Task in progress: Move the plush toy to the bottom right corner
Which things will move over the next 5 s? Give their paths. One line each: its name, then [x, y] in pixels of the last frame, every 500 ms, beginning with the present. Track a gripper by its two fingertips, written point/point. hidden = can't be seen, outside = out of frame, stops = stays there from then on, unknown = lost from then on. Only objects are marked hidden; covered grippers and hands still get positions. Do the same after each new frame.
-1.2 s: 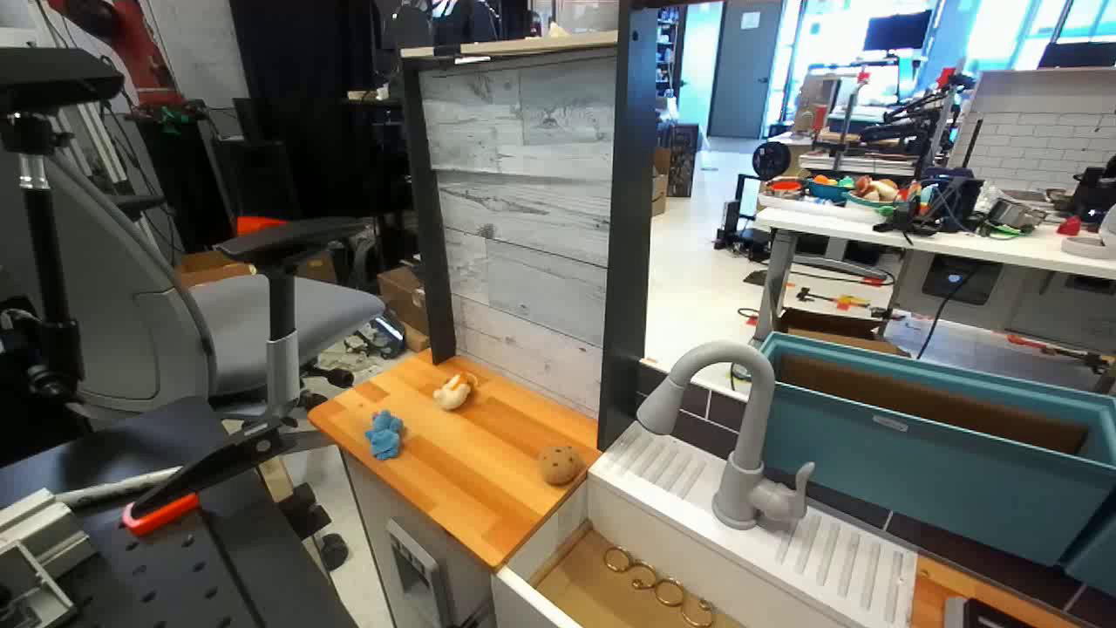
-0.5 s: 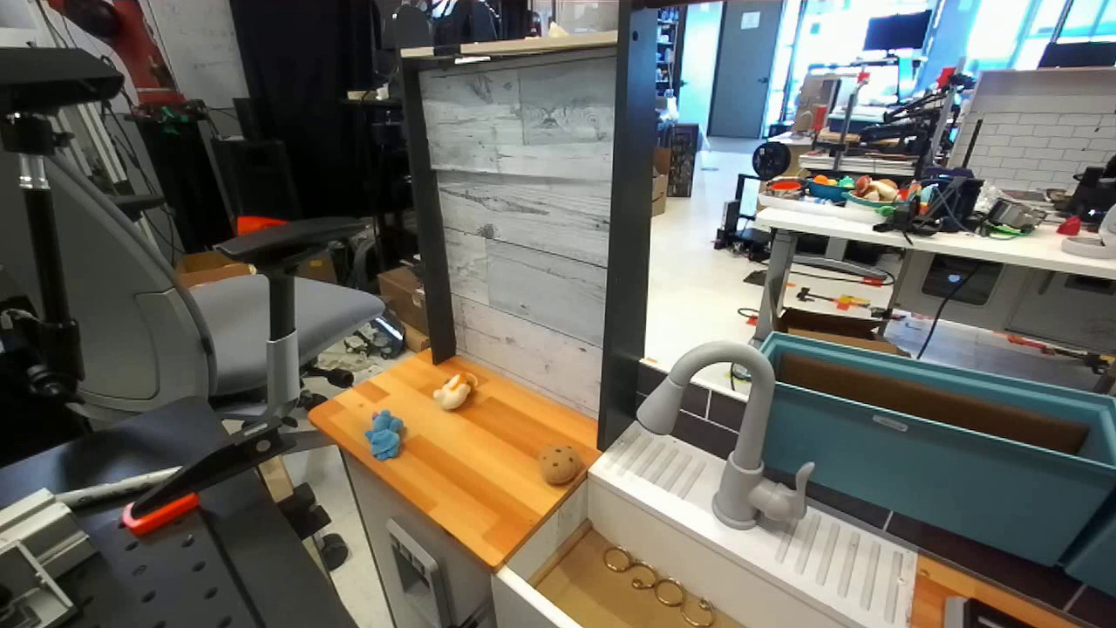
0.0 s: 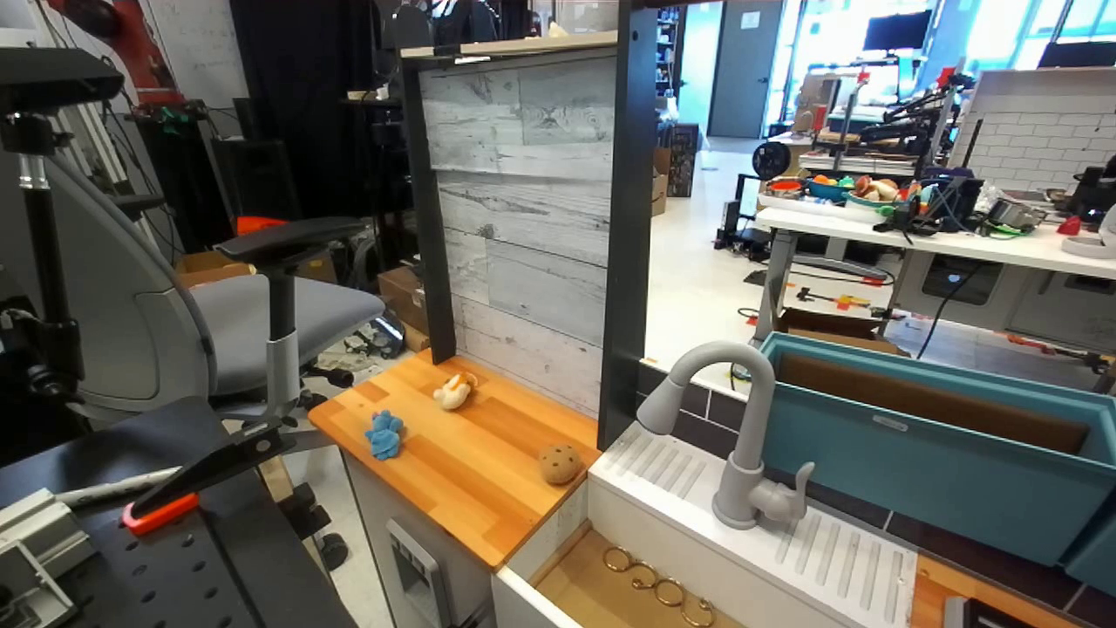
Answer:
cream and orange plush toy: [455, 391] [455, 391] [455, 391] [455, 391] [455, 391] [455, 391] [455, 391] [457, 392] [460, 398] [449, 430] [443, 443]
gripper: outside [398, 31]/[310, 54] [423, 216]/[353, 215] [435, 306]/[373, 300] [458, 350]/[402, 343] [468, 373]/[415, 365] [473, 392]/[421, 384] [468, 405]/[444, 401] [466, 407]/[457, 406] [456, 443]/[446, 442] [439, 458]/[428, 457]

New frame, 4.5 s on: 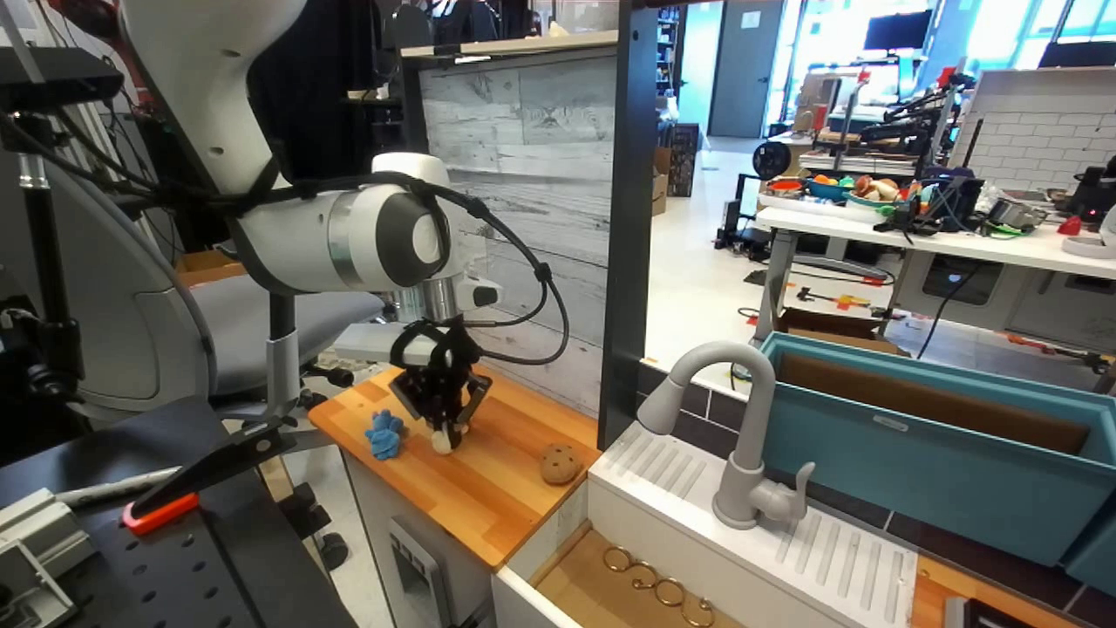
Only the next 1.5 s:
cream and orange plush toy: [448, 433] [442, 443] [446, 457] [463, 469]
gripper: [454, 445]/[444, 444] [439, 459]/[428, 457] [452, 472]/[441, 469] [469, 482]/[458, 479]

